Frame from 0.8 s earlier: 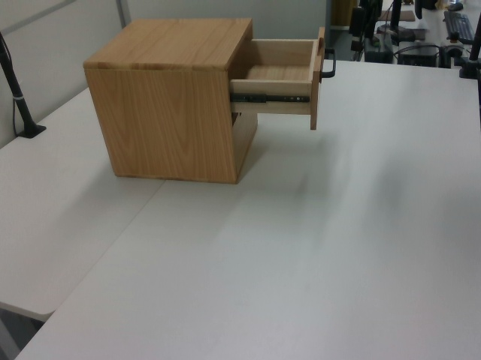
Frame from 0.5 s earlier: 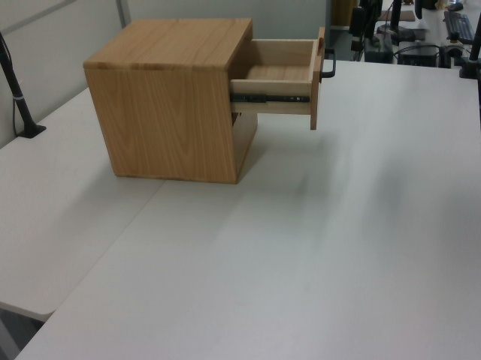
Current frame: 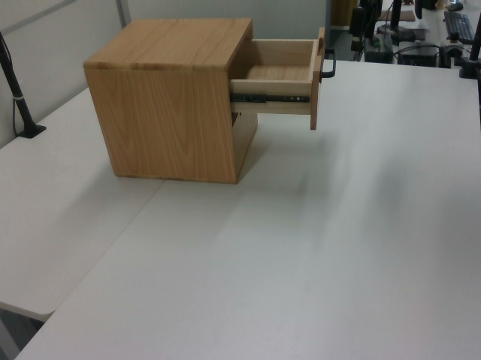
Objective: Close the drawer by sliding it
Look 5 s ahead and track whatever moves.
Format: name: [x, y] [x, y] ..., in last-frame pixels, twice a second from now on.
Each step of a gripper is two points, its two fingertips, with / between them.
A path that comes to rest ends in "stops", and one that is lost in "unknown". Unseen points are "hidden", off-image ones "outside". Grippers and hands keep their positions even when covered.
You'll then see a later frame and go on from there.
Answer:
wooden drawer with black handle: [277, 76] [277, 76] [277, 76] [277, 76] [277, 76] [276, 76] [270, 76] [251, 75] [226, 75] [211, 74] [208, 74]
gripper: [367, 39]/[355, 51] [368, 38]/[356, 50] [367, 38]/[357, 51] [365, 39]/[362, 52] [362, 53]/[361, 64] [352, 67]/[352, 68] [334, 72]/[333, 72] [312, 75]/[311, 75] [284, 63]/[284, 63] [262, 56]/[262, 56] [259, 54]/[259, 54]

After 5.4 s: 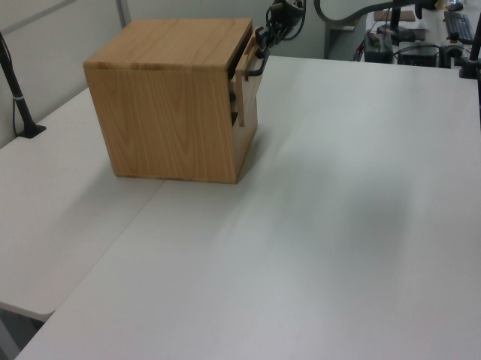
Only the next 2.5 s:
gripper: [258, 55]/[258, 55] [250, 56]/[250, 56] [250, 54]/[248, 54] [275, 39]/[259, 41] [328, 30]/[302, 36] [362, 36]/[343, 46]

